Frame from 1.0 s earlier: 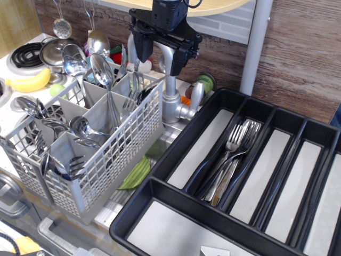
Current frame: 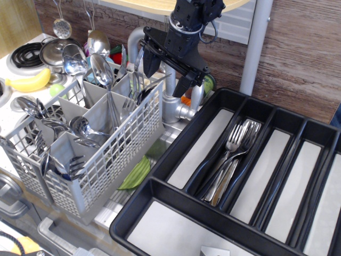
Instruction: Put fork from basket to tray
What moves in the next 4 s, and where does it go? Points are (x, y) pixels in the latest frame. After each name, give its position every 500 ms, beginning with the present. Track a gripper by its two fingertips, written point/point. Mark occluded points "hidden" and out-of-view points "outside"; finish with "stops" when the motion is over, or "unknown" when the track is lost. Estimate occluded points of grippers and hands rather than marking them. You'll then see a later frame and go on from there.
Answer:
silver fork: (135, 106) (135, 106) (135, 107) (141, 93) (150, 73) (174, 54) (201, 47) (212, 89) (210, 124)
black robot gripper: (148, 77)/(176, 97) (149, 80)/(169, 94) (150, 83)/(161, 91) (155, 60)/(165, 67) (165, 23)/(172, 30) outside outside (216, 42)/(223, 47) (210, 73)/(218, 77)

